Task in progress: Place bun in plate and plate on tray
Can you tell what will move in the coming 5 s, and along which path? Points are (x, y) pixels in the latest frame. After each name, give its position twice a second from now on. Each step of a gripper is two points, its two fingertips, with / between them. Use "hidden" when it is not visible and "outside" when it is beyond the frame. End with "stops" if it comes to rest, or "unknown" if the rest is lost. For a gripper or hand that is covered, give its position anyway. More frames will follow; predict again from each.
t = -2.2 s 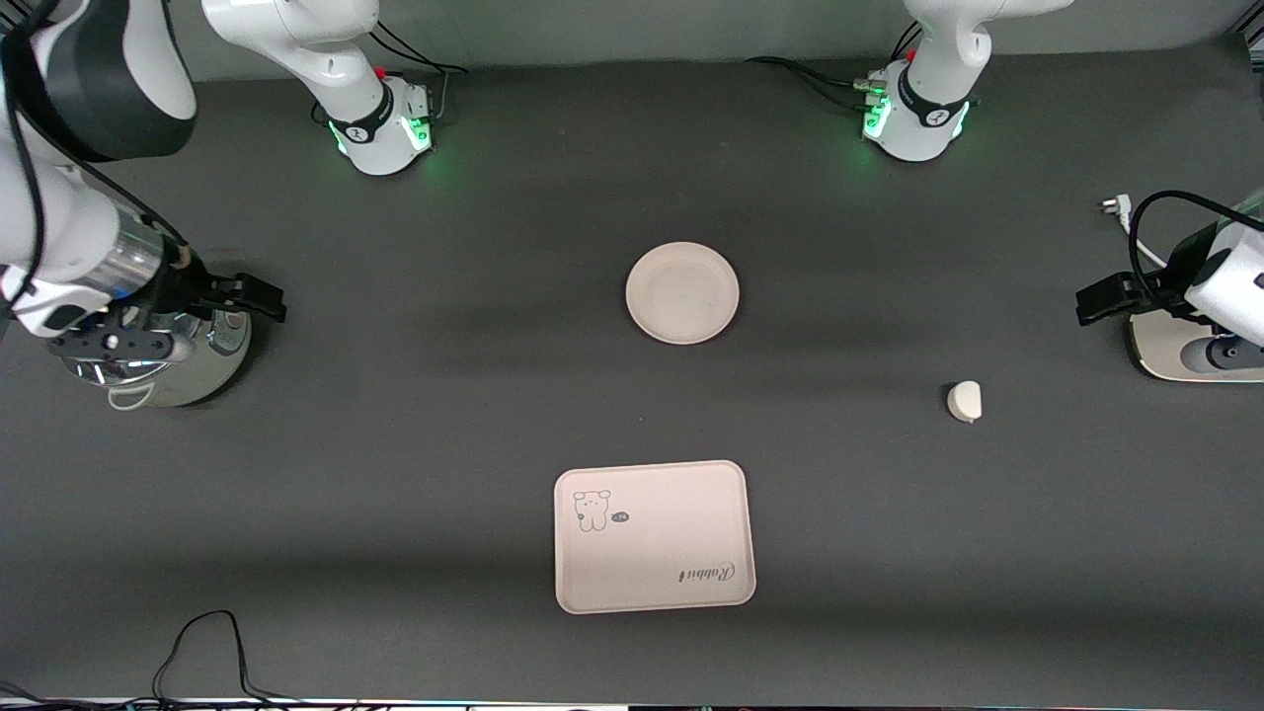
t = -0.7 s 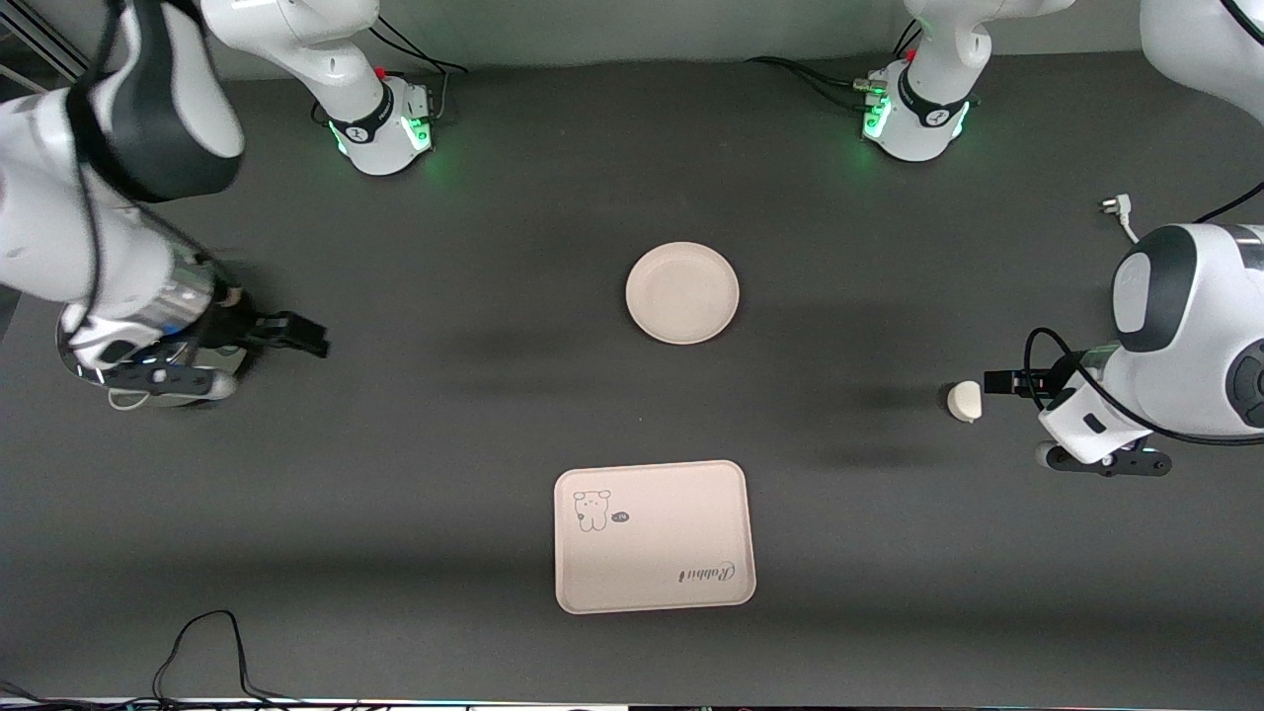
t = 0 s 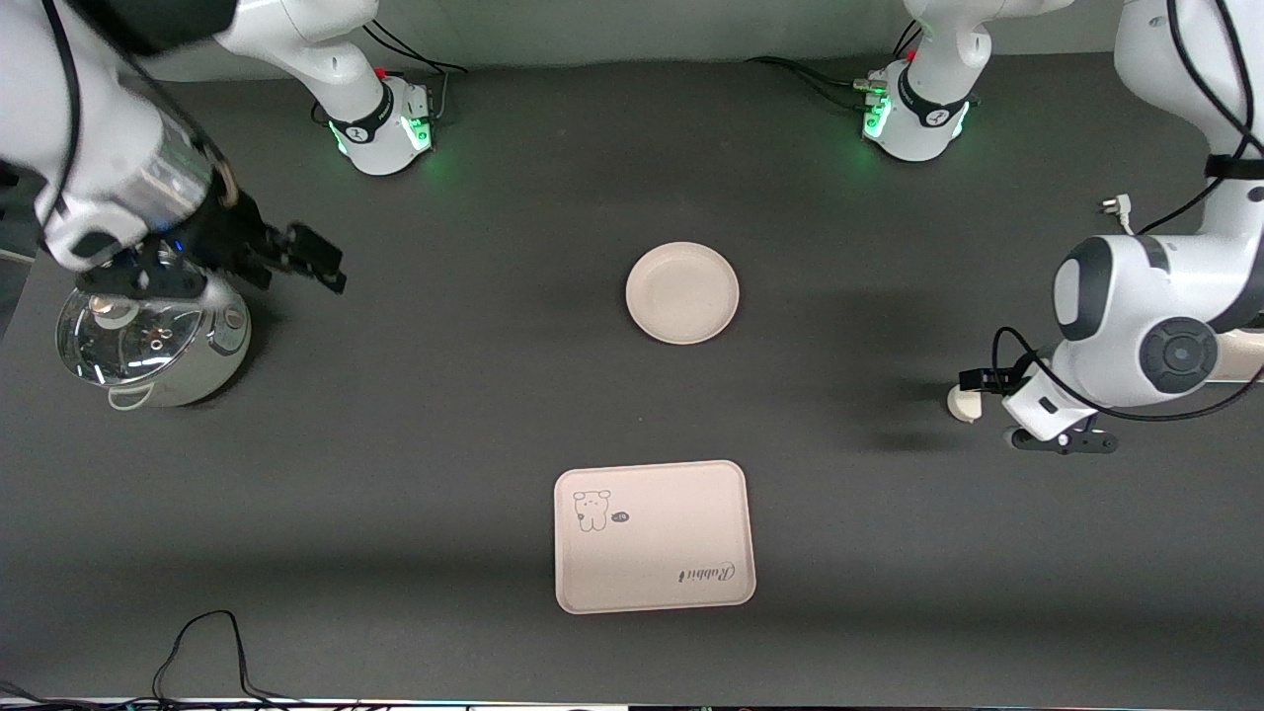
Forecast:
small white bun: (964, 401) (964, 401) (965, 402) (968, 403) (1006, 390) (1095, 317) (1016, 298) (936, 300) hidden hidden hidden
robot's left gripper: (968, 385)/(1028, 387) (948, 388)/(1002, 389) (946, 394)/(998, 395) (956, 395)/(979, 396) (990, 386)/(995, 386) (1097, 301)/(1103, 301) (1054, 277)/(1060, 277) (847, 292)/(854, 291) (697, 300)/(703, 299) (673, 292)/(679, 292) (662, 284)/(686, 281)
robot's right gripper: (271, 282)/(340, 286) (346, 305)/(412, 308) (398, 312)/(459, 315) (428, 317)/(484, 317) (439, 320)/(492, 316) (444, 319)/(494, 310) (454, 320)/(502, 308) (456, 319)/(504, 309) (462, 320)/(508, 313) (463, 317)/(510, 318) (517, 326)/(557, 325)

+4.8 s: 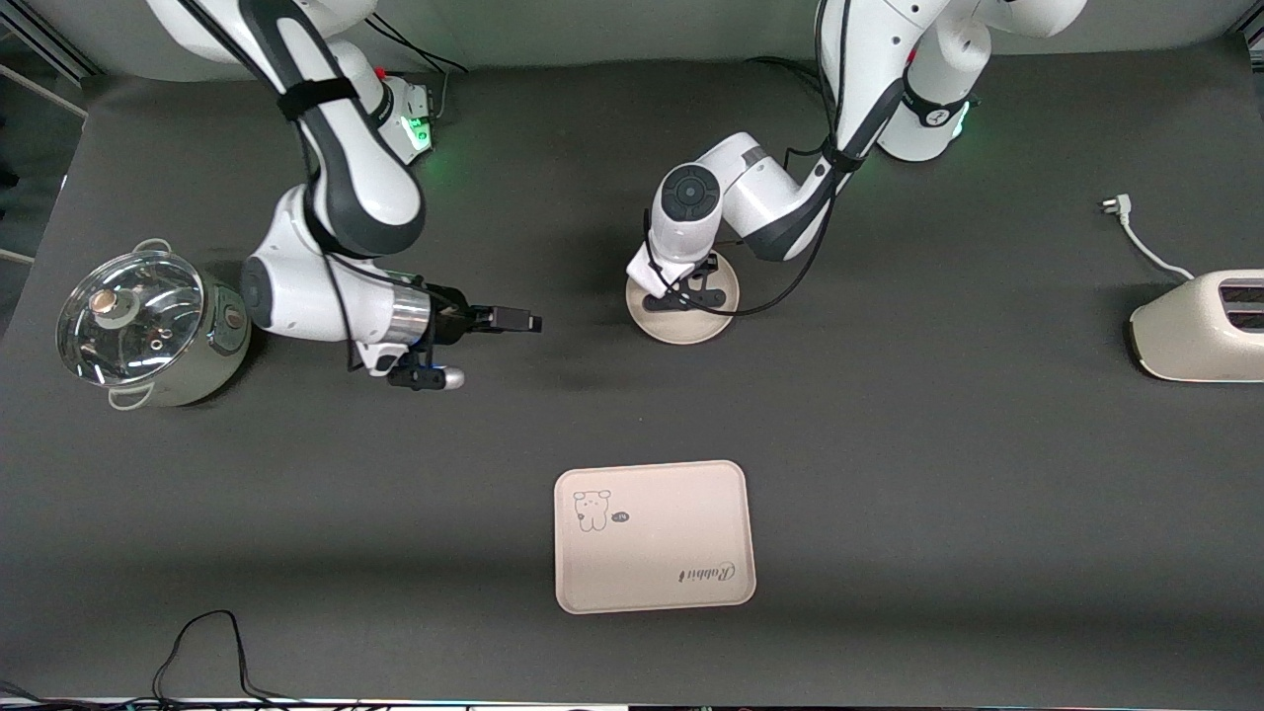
small white bun: hidden hidden hidden hidden hidden (691, 288) (695, 288) (694, 307) (688, 338) (686, 354) (664, 394)
round beige plate: (683, 292) (683, 292) (683, 292) (683, 292) (683, 292) (683, 292) (686, 292) (690, 296) (687, 306) (677, 321) (652, 356)
robot's left gripper: (667, 281)/(677, 280) (668, 290)/(716, 283) (675, 287)/(728, 278) (673, 285)/(726, 277) (675, 286)/(727, 277) (767, 317)/(829, 307) (933, 316)/(1008, 305) (1069, 321)/(1147, 311) (1104, 319)/(1185, 308) (1094, 317)/(1176, 308) (1084, 317)/(1165, 309)
robot's right gripper: (497, 326)/(538, 326) (545, 315)/(583, 312) (584, 303)/(623, 301) (585, 307)/(625, 304) (589, 308)/(629, 306) (614, 294)/(650, 289) (628, 300)/(639, 298) (635, 300)/(636, 300) (635, 303)/(637, 303) (627, 322)/(628, 321) (599, 347)/(601, 347)

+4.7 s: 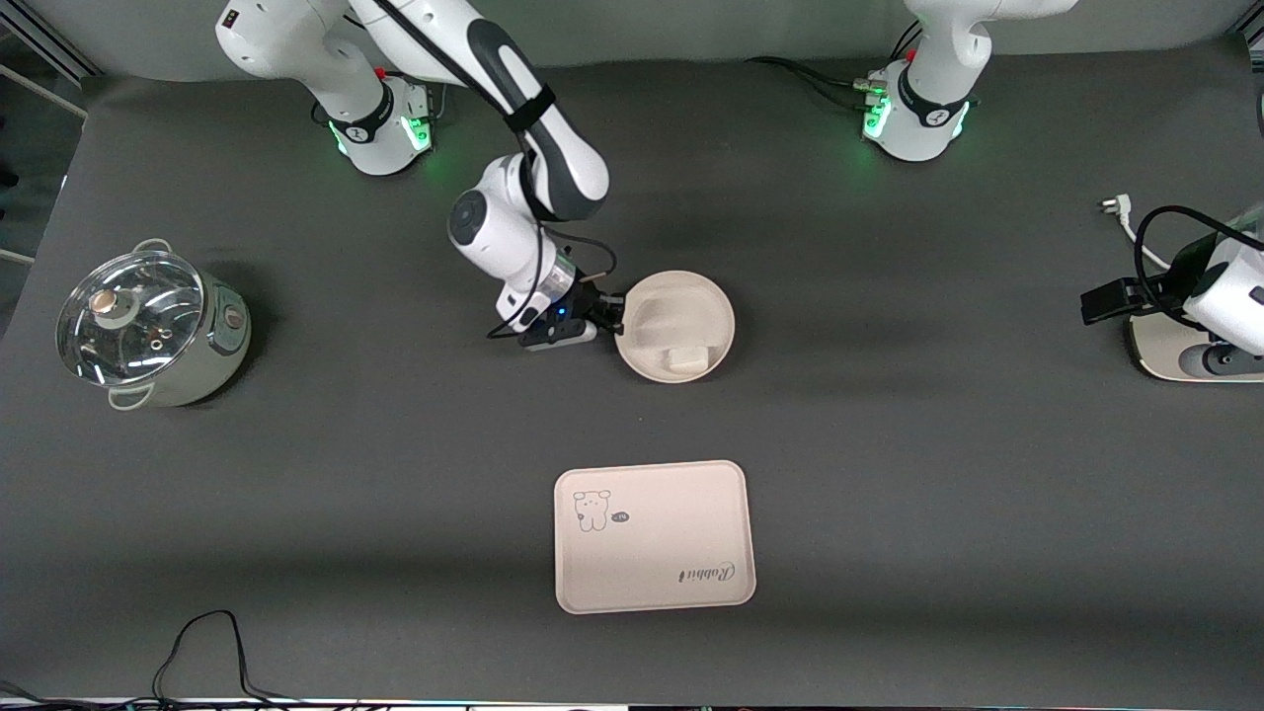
small white bun: (685, 359) (653, 411) (624, 471) (618, 542) (641, 576) (651, 588) (660, 583) (657, 573) stops
round beige plate: (673, 326) (641, 372) (613, 426) (609, 495) (634, 531) (643, 545) (654, 545) stops
robot's right gripper: (618, 331)/(620, 330) (584, 363)/(586, 362) (546, 434)/(548, 434) (542, 501)/(544, 501) (576, 525)/(578, 525) (578, 539)/(580, 539) (595, 534)/(598, 534) (566, 539)/(604, 540) (478, 541)/(531, 547) (315, 450)/(372, 449) (176, 395)/(243, 393)

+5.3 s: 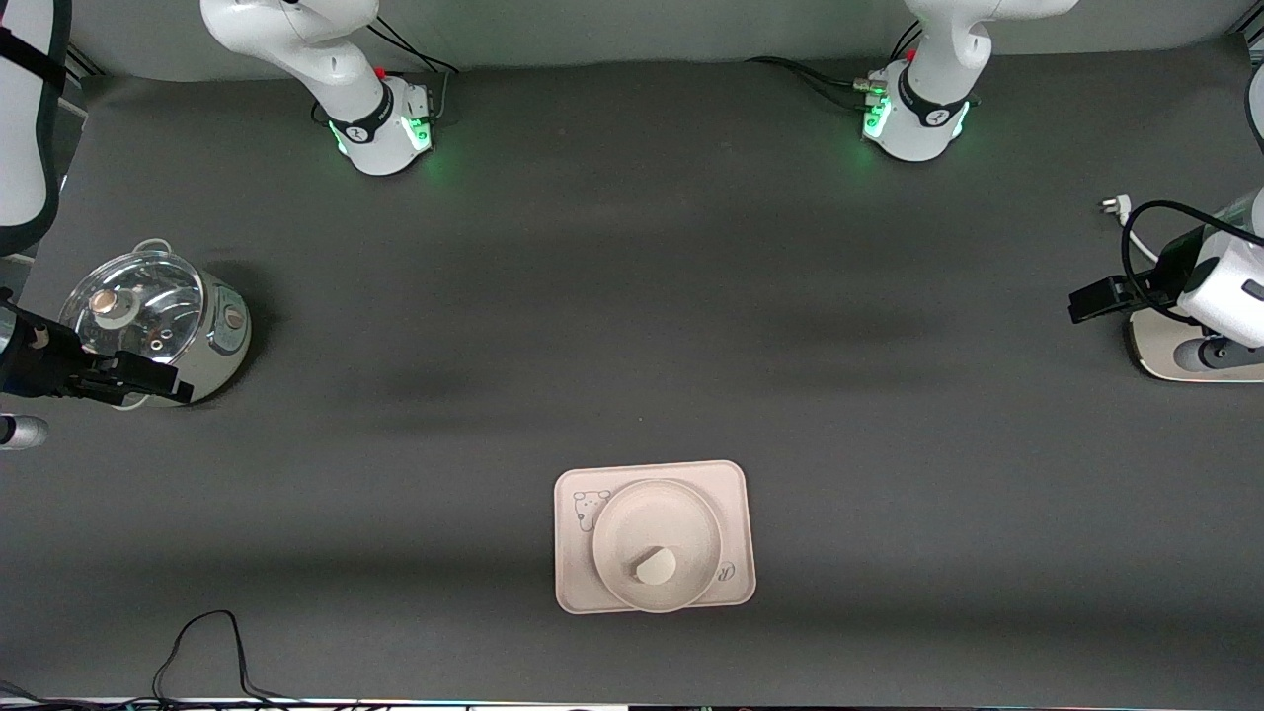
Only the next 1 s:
robot's right gripper: (126, 397)/(188, 395) (192, 353)/(259, 355) (189, 321)/(258, 323)

